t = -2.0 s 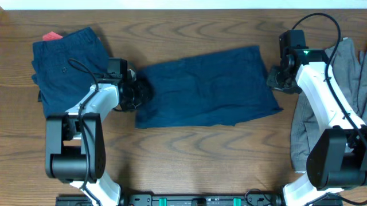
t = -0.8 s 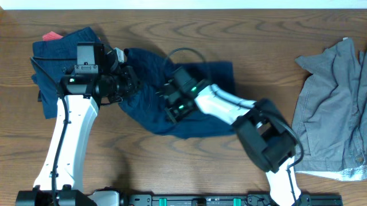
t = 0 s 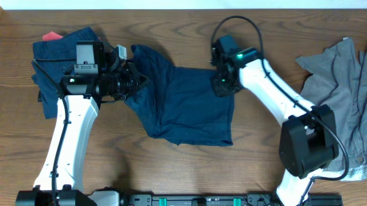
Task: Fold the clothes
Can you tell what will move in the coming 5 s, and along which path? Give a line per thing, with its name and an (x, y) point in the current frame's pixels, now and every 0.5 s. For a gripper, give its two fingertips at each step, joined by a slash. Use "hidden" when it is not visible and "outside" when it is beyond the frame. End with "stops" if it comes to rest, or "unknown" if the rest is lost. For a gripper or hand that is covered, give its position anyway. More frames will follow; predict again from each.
navy blue shorts: (182, 102) (191, 105) (197, 107) (200, 108) (200, 107) (199, 111) (200, 110) (202, 107) (206, 109) (199, 101) (91, 58)
robot's left gripper: (148, 79)/(148, 79) (173, 88)/(173, 88) (202, 90)/(204, 90) (189, 83)/(200, 80) (162, 84)/(173, 81) (159, 124)/(170, 120) (159, 133)/(171, 130) (154, 90)/(175, 88) (178, 100)/(188, 99) (176, 94)/(177, 94) (53, 49)/(54, 48)
robot's right gripper: (220, 92)/(225, 91) (228, 109)/(233, 108) (228, 109)/(233, 108) (243, 103)/(251, 102) (217, 95)/(223, 94) (214, 140)/(221, 138) (230, 90)/(238, 89) (224, 98)/(237, 96) (224, 99)/(238, 96) (231, 94)/(245, 91) (248, 86)/(265, 85)

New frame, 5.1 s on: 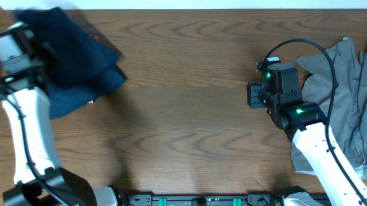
navy blue shorts: (65, 49) (63, 70) stops
robot's left gripper: (37, 60)/(37, 60) (18, 93)/(37, 75) (58, 72)/(81, 56) (109, 111)/(137, 105) (101, 133)/(131, 125) (88, 130)/(121, 123) (86, 133)/(120, 127) stops
robot's right gripper: (248, 87)/(265, 85) (248, 88)/(265, 87) (245, 84)/(264, 85) (252, 105)/(279, 110) (263, 111)/(292, 118) (277, 113)/(308, 121) (273, 129)/(302, 137) (273, 130)/(302, 138) (272, 126)/(304, 129) (265, 114)/(297, 111) (263, 116)/(294, 113)

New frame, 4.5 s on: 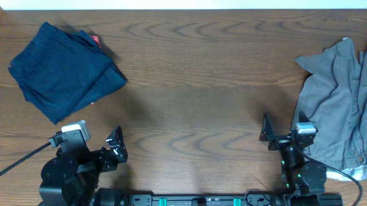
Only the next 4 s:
robot's left gripper: (87, 133)/(120, 127) (87, 133)/(120, 127) (87, 133)/(120, 127) (86, 140)/(119, 134) (87, 136)/(116, 126) (89, 121)/(118, 114) stops

